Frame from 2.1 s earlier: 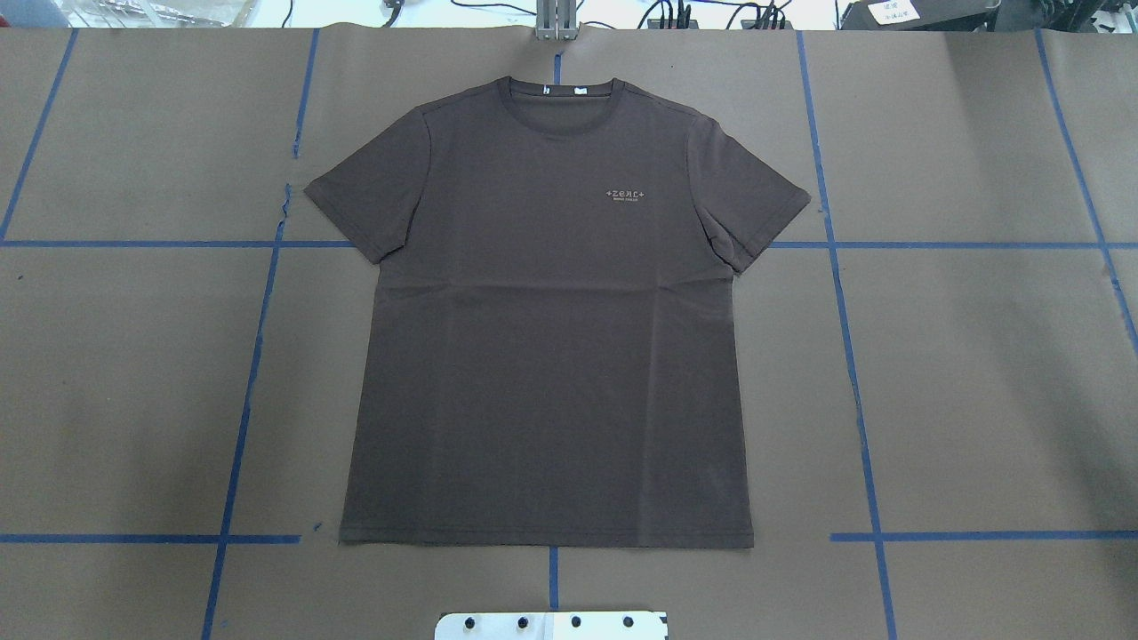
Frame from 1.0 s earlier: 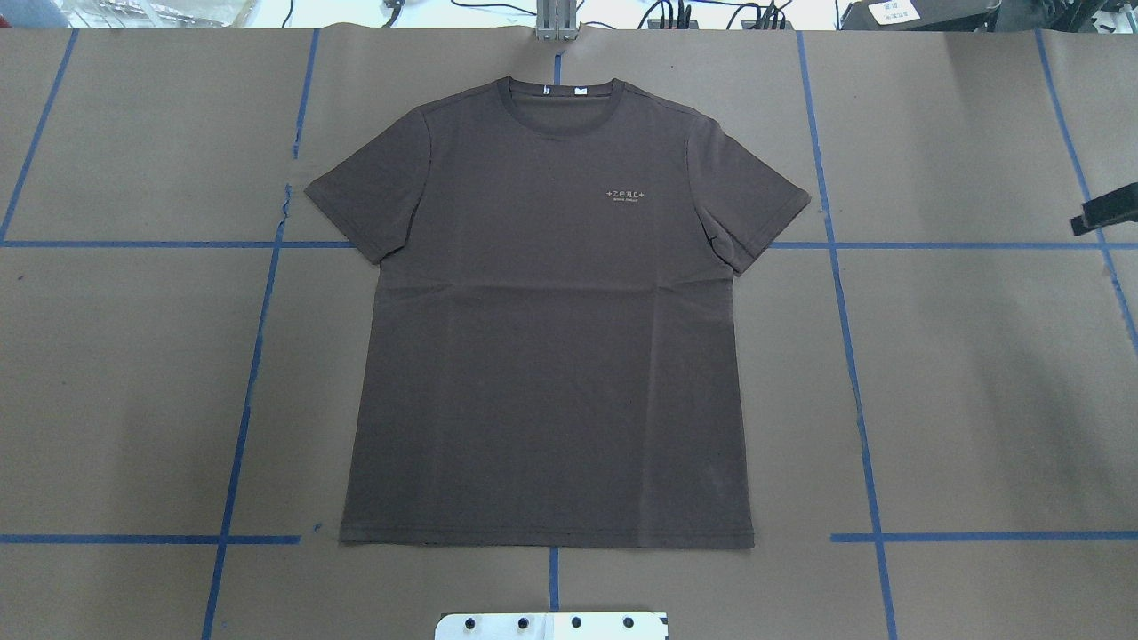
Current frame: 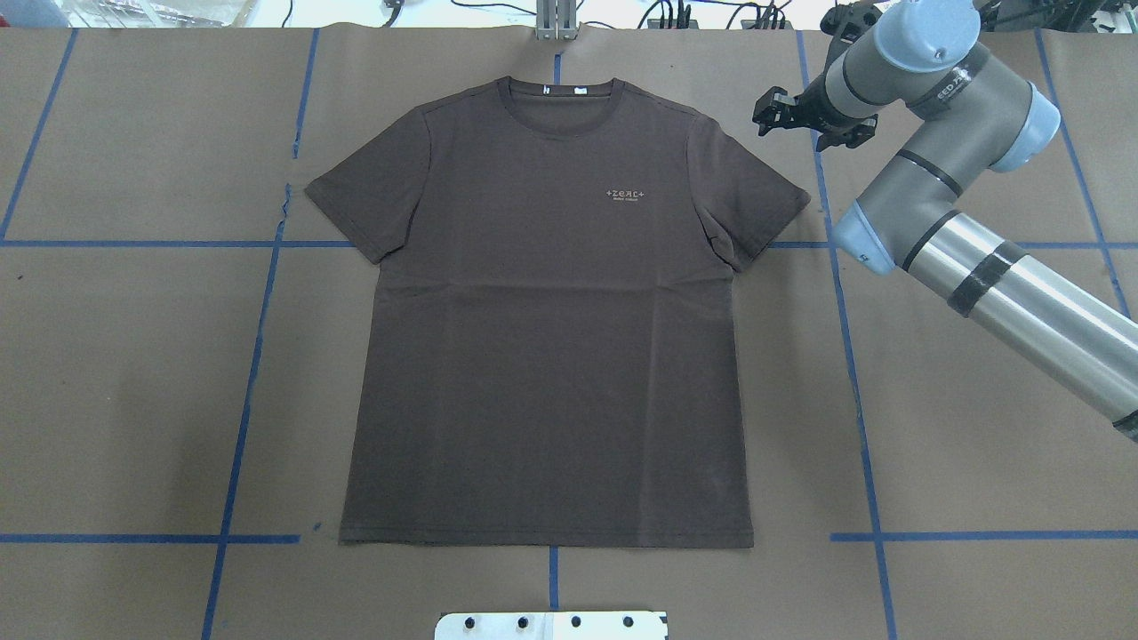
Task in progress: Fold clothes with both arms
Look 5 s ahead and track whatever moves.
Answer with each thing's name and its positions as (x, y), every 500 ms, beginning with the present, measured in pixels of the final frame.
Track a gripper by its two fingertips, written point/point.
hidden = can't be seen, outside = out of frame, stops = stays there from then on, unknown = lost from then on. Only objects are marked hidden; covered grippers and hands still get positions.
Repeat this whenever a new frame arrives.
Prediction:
robot's left gripper: outside outside outside outside outside outside outside outside outside (85, 141)/(145, 152) (223, 149)/(280, 148)
robot's right gripper: (764, 134)/(817, 148) (768, 164)/(819, 176) (780, 179)/(815, 187) (787, 183)/(818, 190) (787, 192)/(815, 198) (796, 196)/(797, 196) (741, 177)/(742, 177) (679, 170)/(680, 170) (659, 165)/(680, 171) (662, 151)/(720, 167) (730, 172)/(791, 193)

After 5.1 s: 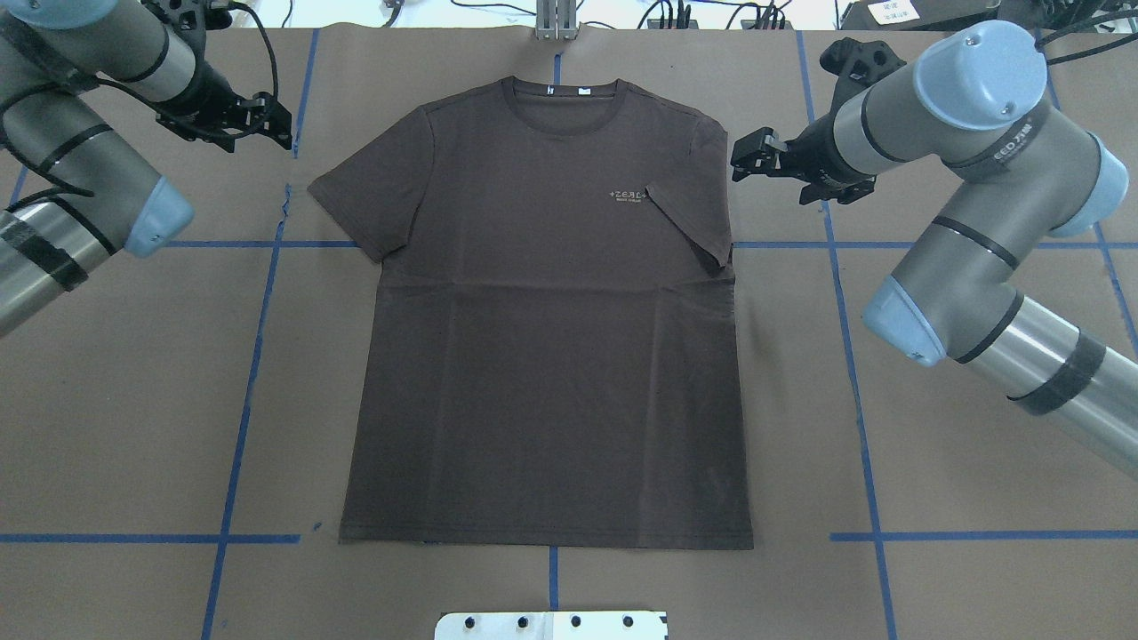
robot's left gripper: (231, 148)/(287, 146) (282, 162)/(327, 159) (297, 186)/(334, 184) (298, 189)/(332, 188) (301, 191)/(331, 190) (308, 191)/(329, 190) (343, 174)/(344, 174) (412, 170)/(413, 170) (439, 181)/(440, 180) (447, 173)/(448, 173) (445, 172)/(474, 166)
robot's right gripper: (735, 175)/(797, 196) (755, 185)/(817, 207) (758, 184)/(820, 206) (758, 183)/(821, 205) (760, 185)/(823, 206) (763, 185)/(825, 207) (765, 187)/(828, 209) (765, 189)/(827, 211) (767, 191)/(829, 213) (768, 194)/(830, 215) (743, 205)/(804, 232)

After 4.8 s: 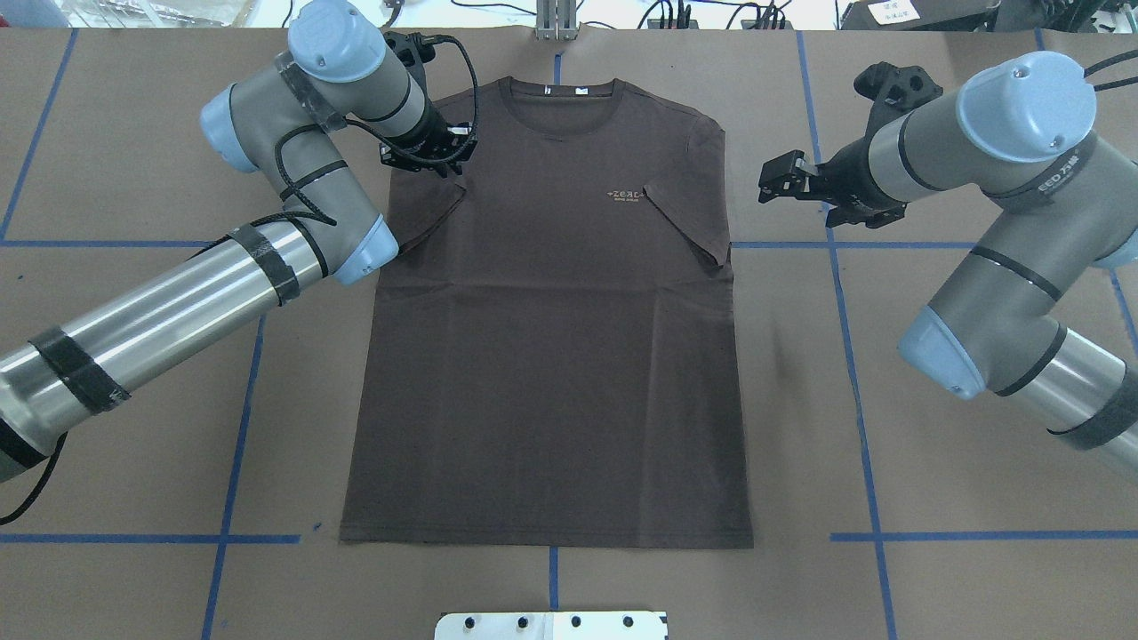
robot's left gripper: (449, 172)/(456, 171) (434, 197)/(473, 188) (387, 234)/(428, 224) (381, 239)/(422, 229) (385, 238)/(426, 228) (385, 237)/(426, 227) (386, 238)/(427, 227) (385, 236)/(428, 224) (363, 302)/(410, 282) (358, 404)/(408, 384) (342, 487)/(394, 467)
robot's right gripper: (761, 197)/(823, 220) (703, 251)/(763, 286) (666, 404)/(725, 444) (689, 476)/(743, 517) (707, 502)/(760, 541) (718, 518)/(767, 552) (729, 527)/(762, 549) (746, 541)/(747, 542) (750, 541)/(751, 542) (759, 544)/(760, 545) (759, 545)/(760, 546)

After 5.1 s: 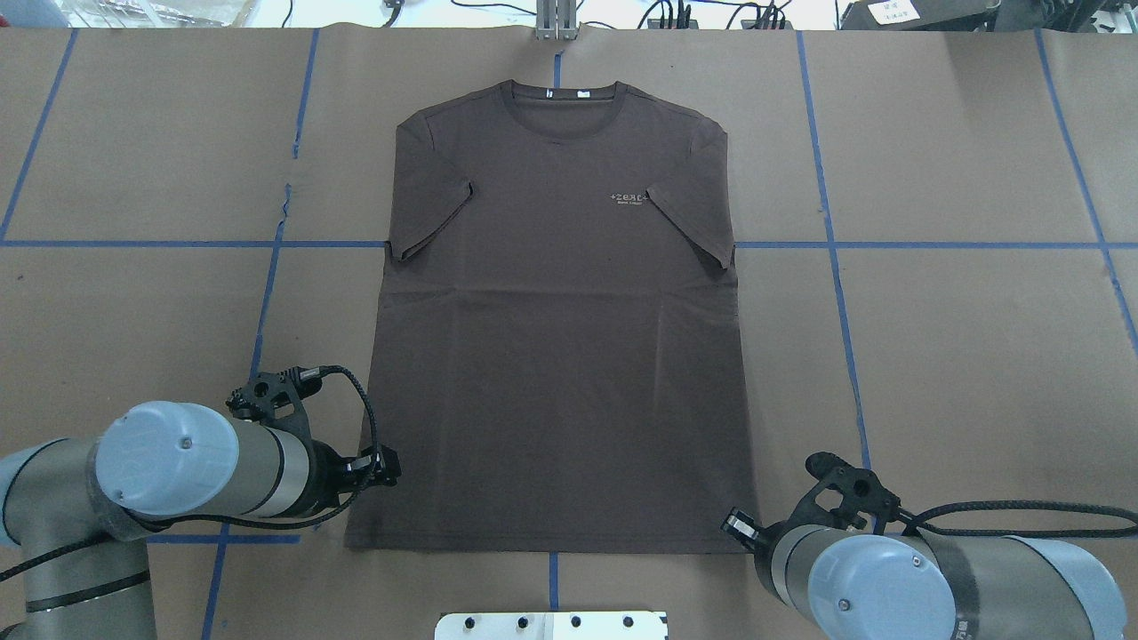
dark brown T-shirt: (557, 329) (557, 329) (557, 329) (557, 334) (559, 346) (560, 353) (558, 313) (556, 259) (555, 230) stops
robot's left gripper: (340, 498)/(392, 478) (334, 543)/(384, 524) (333, 545)/(372, 530) (350, 540)/(354, 538) (355, 543)/(356, 543) (356, 554)/(357, 553) (391, 379)/(392, 379) (376, 233)/(377, 232) (383, 164)/(384, 164) (379, 142)/(380, 141) (379, 142)/(382, 141)
robot's right gripper: (759, 546)/(760, 546) (757, 547)/(758, 548) (757, 546)/(759, 547) (759, 545)/(761, 546) (760, 546)/(761, 546) (758, 543)/(759, 544) (710, 396)/(711, 396) (720, 231)/(722, 232) (713, 165)/(715, 166) (722, 149)/(723, 150) (724, 151)/(725, 151)

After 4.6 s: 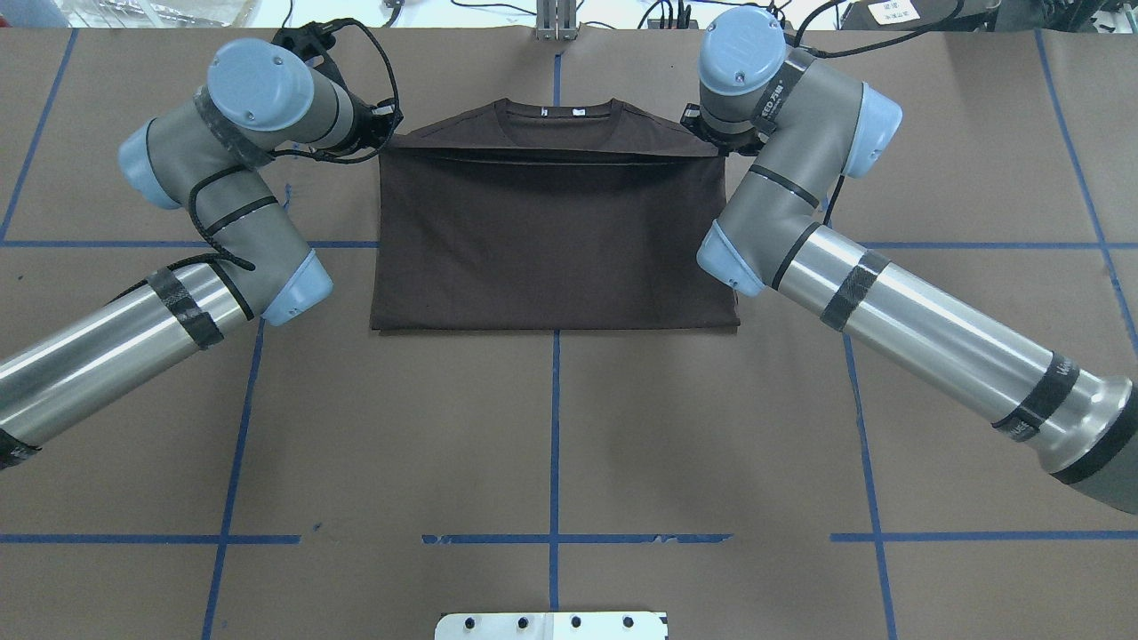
dark brown T-shirt: (555, 222) (555, 222) (555, 222) (555, 222) (555, 222) (555, 222) (558, 229) (595, 300) (633, 371) (660, 423) (660, 423)
robot's left gripper: (378, 142)/(378, 142) (377, 143)/(384, 140) (361, 147)/(382, 137) (349, 156)/(377, 142) (351, 154)/(378, 140) (352, 153)/(380, 139) (353, 154)/(380, 140) (371, 157)/(398, 143) (424, 196)/(451, 181) (429, 234)/(457, 216) (417, 319)/(446, 296)
robot's right gripper: (725, 150)/(726, 151) (721, 152)/(724, 153) (709, 153)/(735, 163) (712, 271)/(748, 291) (707, 315)/(744, 340) (711, 306)/(747, 331) (721, 317)/(727, 321) (732, 377)/(733, 378) (780, 593)/(784, 595) (725, 532)/(791, 571) (685, 316)/(747, 363)

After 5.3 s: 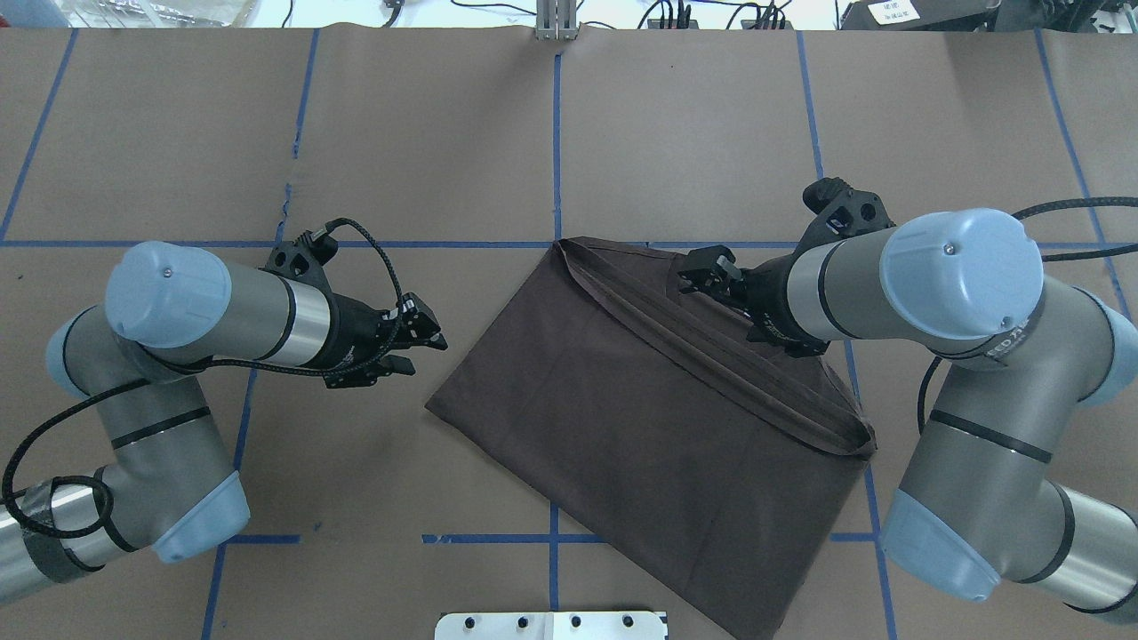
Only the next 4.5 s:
dark brown T-shirt: (660, 423) (660, 423) (660, 423) (656, 421) (636, 407) (602, 369) (571, 321) (559, 299) stops
robot's left gripper: (415, 366)/(445, 343) (425, 403)/(453, 382) (424, 418)/(453, 396) (432, 415)/(443, 406) (413, 365)/(414, 365) (415, 260)/(416, 260) (447, 147)/(448, 147) (462, 118)/(470, 113) (430, 155)/(449, 146) (395, 171)/(442, 145)
robot's right gripper: (687, 287)/(748, 331) (688, 283)/(749, 326) (687, 284)/(748, 326) (683, 282)/(743, 324) (681, 278)/(741, 321) (676, 275)/(736, 318) (665, 268)/(724, 311) (629, 281)/(687, 321) (590, 330)/(650, 364) (588, 392)/(656, 400)

